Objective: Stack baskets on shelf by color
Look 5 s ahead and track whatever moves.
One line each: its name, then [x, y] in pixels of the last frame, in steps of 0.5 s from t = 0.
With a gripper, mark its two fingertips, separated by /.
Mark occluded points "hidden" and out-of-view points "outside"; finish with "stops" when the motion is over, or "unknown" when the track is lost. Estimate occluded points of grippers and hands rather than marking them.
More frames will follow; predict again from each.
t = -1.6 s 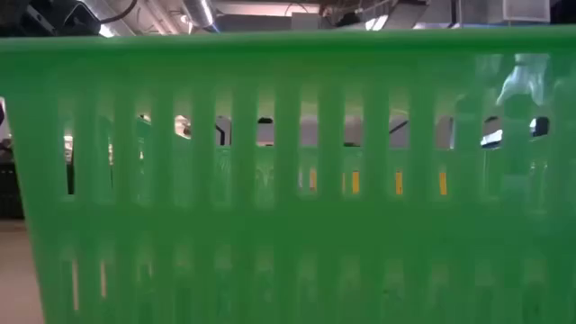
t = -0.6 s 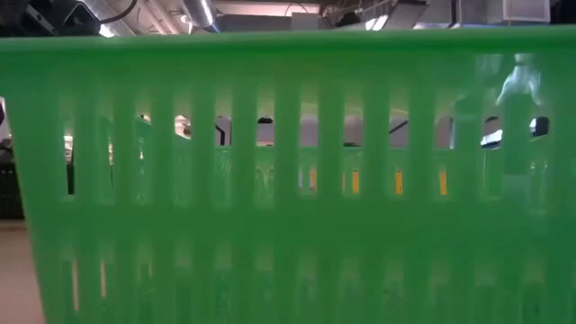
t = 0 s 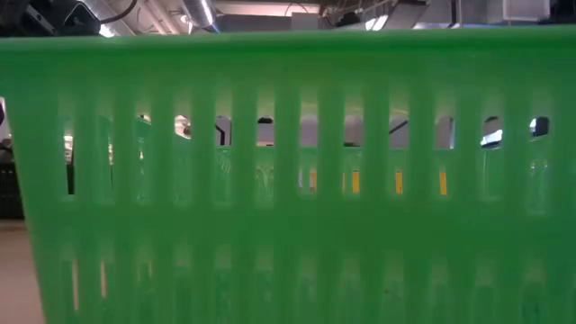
left gripper: [104, 76]/[121, 76] [104, 76]/[121, 76] [104, 76]/[121, 76] [104, 76]/[121, 76] [104, 76]/[121, 76] [107, 67]/[125, 67] [112, 55]/[131, 53] [120, 41]/[140, 37] [125, 39]/[141, 36] stops
right gripper: outside outside [452, 32]/[466, 29] [441, 34]/[457, 31] [423, 36]/[441, 36] [420, 68]/[444, 68] [424, 101]/[453, 103] [432, 133]/[466, 141] [435, 152]/[468, 159] [438, 165]/[464, 168] [440, 169]/[456, 171]

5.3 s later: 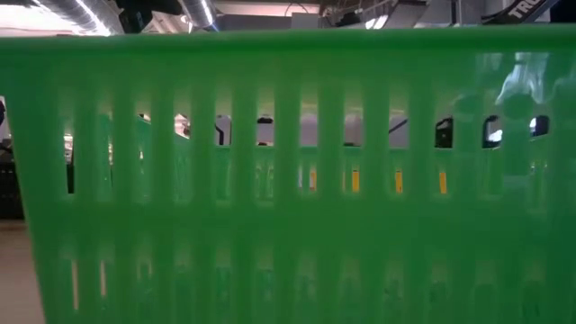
right gripper: [441, 169]/[452, 171] [446, 137]/[457, 139] [424, 106]/[435, 108] [385, 98]/[396, 100] [335, 120]/[347, 122] [322, 149]/[334, 151] [326, 158]/[343, 160] [321, 147]/[345, 149] [314, 109]/[340, 111] [309, 139]/[330, 140] [303, 161]/[321, 163]

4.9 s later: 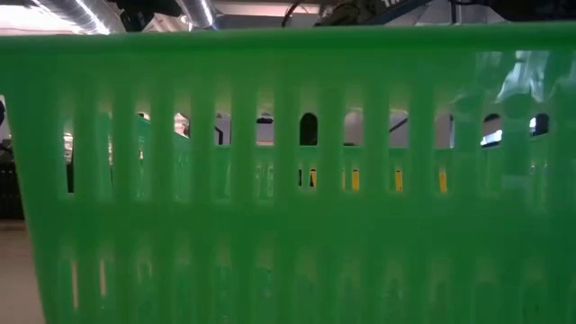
black basket: [342, 176] [347, 176] [352, 176] [353, 176] [364, 176] stops
left gripper: [128, 40]/[140, 38] [128, 40]/[140, 38] [128, 40]/[140, 38] [128, 40]/[140, 38] [128, 40]/[140, 38] [128, 40]/[140, 38] [129, 38]/[141, 36] [129, 36]/[141, 34] [134, 31]/[146, 28] [150, 46]/[169, 44] [166, 89]/[195, 89]
right gripper: [304, 162]/[322, 164] [300, 158]/[316, 160] [296, 154]/[309, 156] [305, 159]/[318, 161] [316, 154]/[332, 155] [320, 142]/[339, 142] [320, 75]/[342, 75] [345, 34]/[369, 37] [383, 18]/[405, 21] [411, 26]/[429, 24] [412, 32]/[426, 31]

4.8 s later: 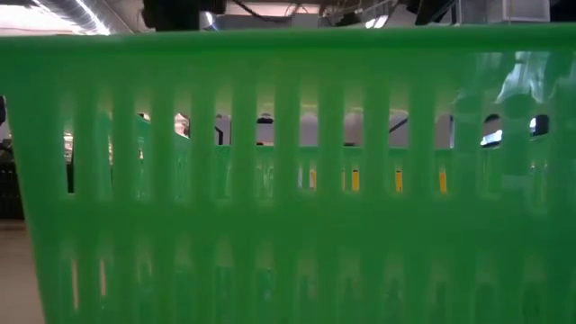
small green basket: [220, 202] [220, 202] [220, 202] [225, 193] [236, 170] [247, 152] [257, 158] [268, 163] [272, 167] [275, 172] [277, 175]
left gripper: [162, 76]/[191, 76] [172, 109]/[201, 109] [183, 141]/[212, 141] [195, 155]/[221, 155] [211, 143]/[229, 143] [227, 134]/[239, 134] [244, 138]/[257, 137] [261, 141]/[274, 140] [265, 146]/[280, 143] [266, 150]/[284, 147] [266, 146]/[288, 140]
right gripper: [412, 32]/[427, 31] [412, 32]/[426, 31] [411, 32]/[425, 31] [410, 32]/[424, 30] [408, 30]/[421, 28] [405, 30]/[418, 28] [398, 33]/[411, 32] [390, 37]/[405, 37] stops

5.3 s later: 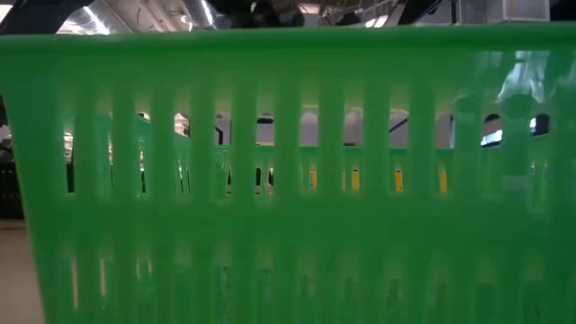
yellow basket: [378, 202] [378, 202] [378, 202] [378, 202] [378, 202] [385, 199] [339, 142] hidden hidden [320, 65] [317, 64]
left gripper: [261, 103]/[290, 101] [261, 43]/[283, 38] outside outside outside outside outside outside outside [281, 27]/[292, 23] [278, 33]/[289, 29]
right gripper: [391, 38]/[405, 38] [396, 67]/[419, 67] [393, 123]/[419, 125] [409, 162]/[433, 165] [425, 180]/[441, 182] [424, 177]/[434, 179] [373, 129]/[383, 131] [351, 84]/[362, 86] [344, 62]/[355, 64] [341, 54]/[352, 56] [339, 52]/[350, 54]

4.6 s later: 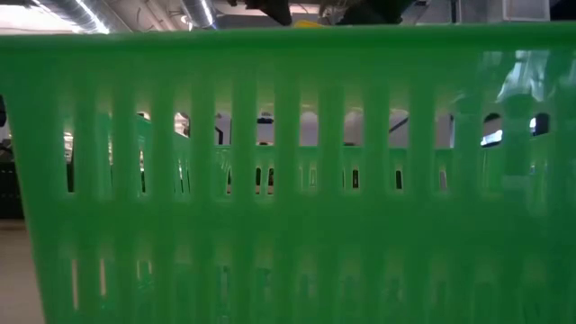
yellow basket: [320, 65] [316, 64] [313, 63] [297, 63] hidden [235, 129] [239, 173] [239, 194] stops
left gripper: [281, 27]/[292, 23] [277, 35]/[289, 31] [274, 42]/[286, 39] [265, 49]/[274, 47] [240, 67]/[249, 67] [242, 109]/[253, 109] [243, 153]/[256, 153] [236, 164]/[256, 164] [235, 103]/[260, 102] [236, 32]/[256, 38] outside
right gripper: [340, 52]/[351, 54] [339, 52]/[350, 54] [337, 52]/[348, 54] [329, 50]/[347, 52] [324, 37]/[346, 39] [322, 32]/[344, 34] [322, 32]/[344, 34] [322, 32]/[344, 34] [347, 22]/[368, 21] [414, 12]/[437, 19] [480, 22]/[503, 30]

